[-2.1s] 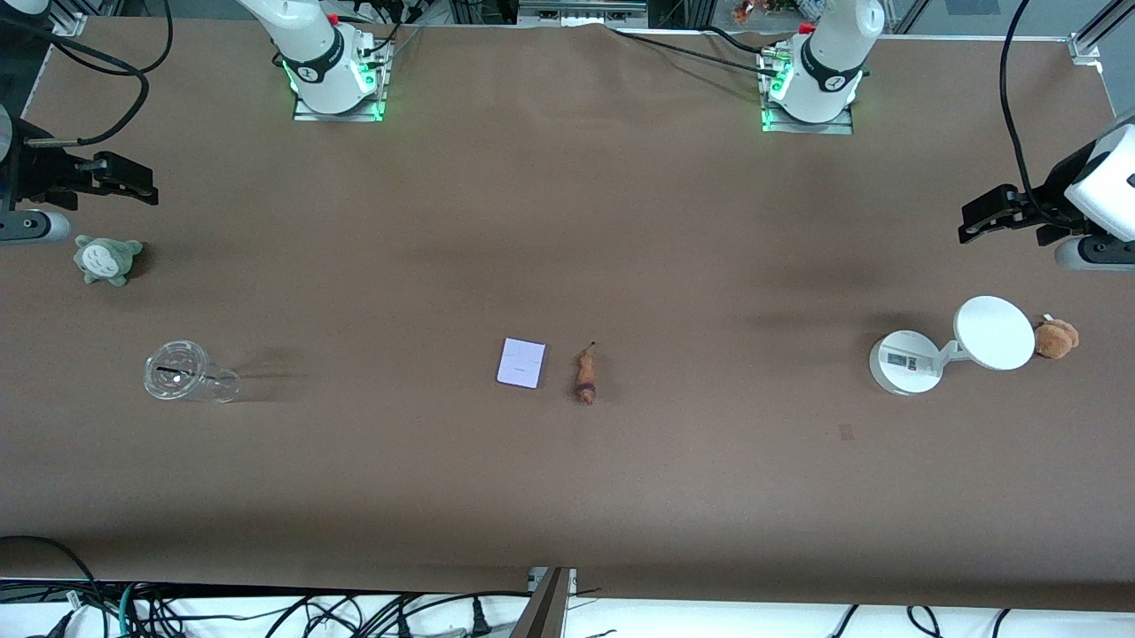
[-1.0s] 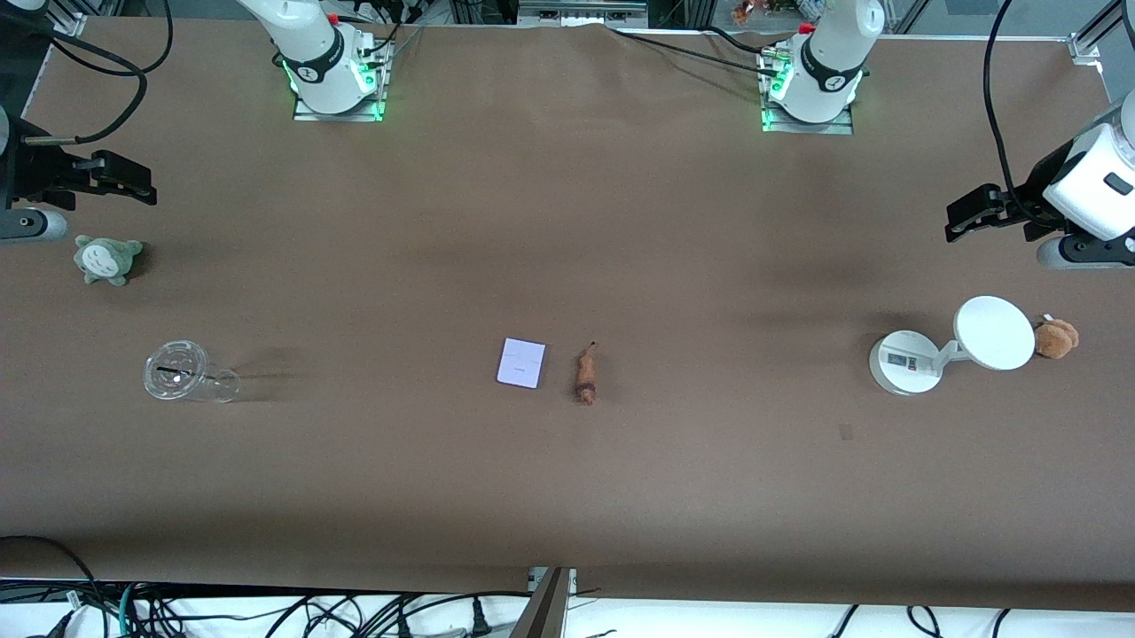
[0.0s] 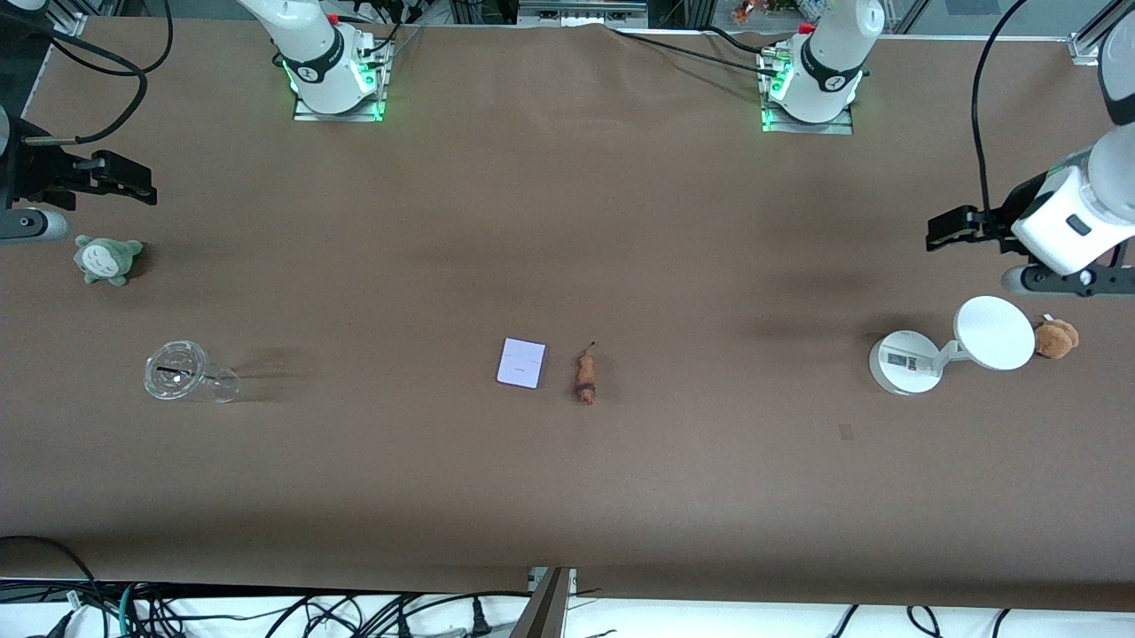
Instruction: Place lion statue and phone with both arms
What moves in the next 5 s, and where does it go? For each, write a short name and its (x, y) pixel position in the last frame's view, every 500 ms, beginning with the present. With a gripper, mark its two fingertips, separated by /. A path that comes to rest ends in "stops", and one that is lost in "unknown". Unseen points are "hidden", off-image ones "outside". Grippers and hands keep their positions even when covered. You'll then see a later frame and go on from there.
robot's left gripper: (931, 243)/(999, 244) (836, 278)/(894, 271) (639, 315)/(691, 302) (579, 360)/(628, 350) (552, 381)/(600, 376) (563, 392)/(610, 386) (565, 392)/(606, 387) (573, 392)/(592, 390) (620, 411)/(639, 409) (704, 423)/(724, 422) (792, 411)/(812, 410)
robot's right gripper: (77, 203)/(151, 198) (77, 203)/(151, 198) (77, 203)/(152, 198) (77, 203)/(151, 199) (77, 203)/(151, 199) (77, 203)/(151, 199) (77, 203)/(151, 199) (77, 203)/(151, 199) (77, 203)/(151, 199) (89, 205)/(163, 199) (150, 222)/(220, 213)

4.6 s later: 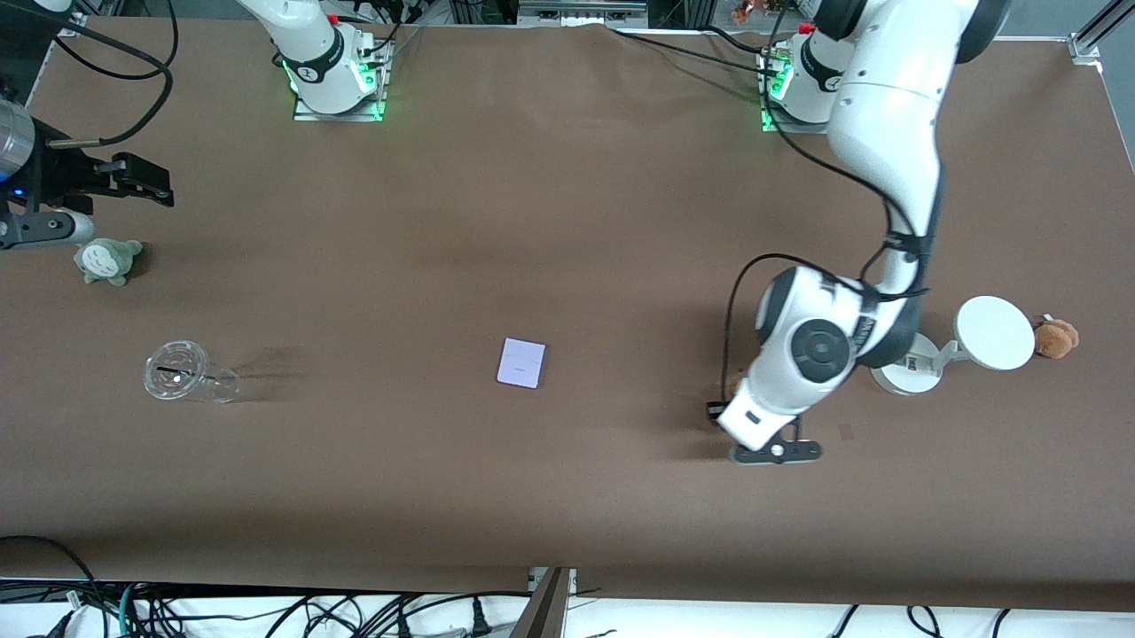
lavender folded phone: (521, 363) (521, 363) (521, 363) (521, 363) (521, 363) (521, 363) (521, 363) (521, 363) (492, 378) (419, 390) (375, 397)
robot's left gripper: (723, 423)/(743, 422) (799, 404)/(819, 403) (827, 382)/(847, 382) (828, 388)/(847, 389) (826, 385)/(845, 385) (821, 382)/(842, 382) (811, 380)/(858, 382) (821, 364)/(871, 366) (865, 300)/(923, 304) (935, 221)/(1006, 225) (947, 212)/(1023, 217)
robot's right gripper: (94, 207)/(168, 200) (173, 229)/(241, 221) (287, 283)/(349, 283) (397, 339)/(450, 344) (456, 354)/(505, 360) (481, 364)/(527, 368) (500, 366)/(545, 366) (501, 371)/(541, 370) (467, 381)/(508, 377) (388, 395)/(430, 385) (327, 401)/(370, 391)

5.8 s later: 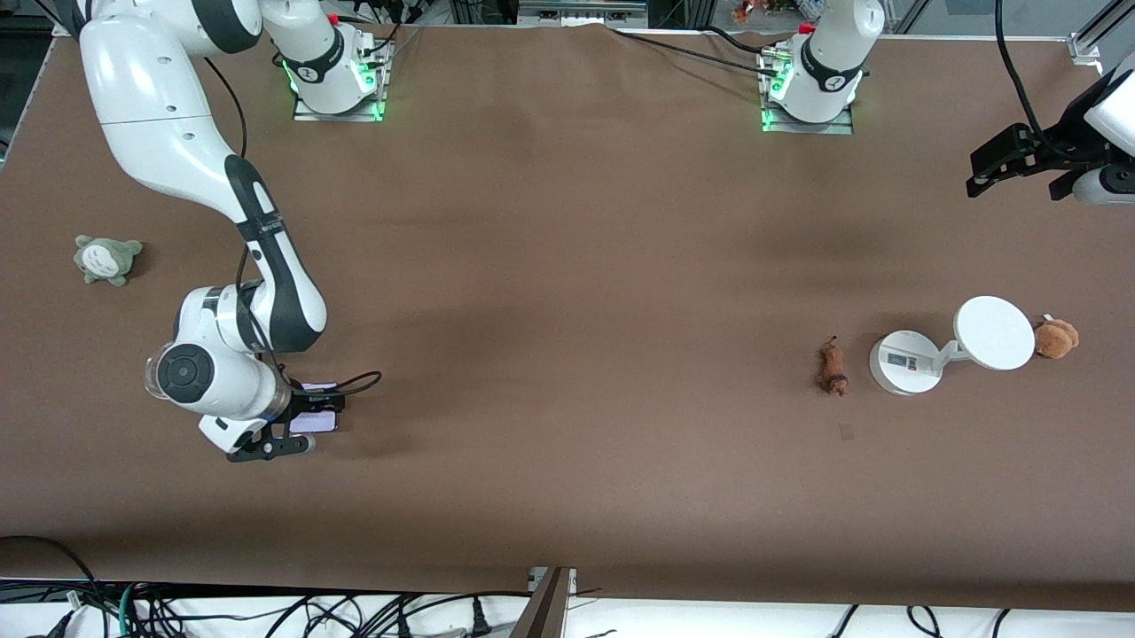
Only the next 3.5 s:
robot's left gripper: (971, 190)/(1047, 192) (973, 197)/(1049, 198) (978, 204)/(1054, 205) (964, 220)/(1038, 221) stops
robot's right gripper: (294, 414)/(335, 408) (281, 418)/(321, 412) (274, 418)/(316, 413) (265, 418)/(312, 412) (219, 381)/(274, 373) (138, 257)/(205, 248) (102, 204)/(175, 198) (102, 210)/(173, 206)

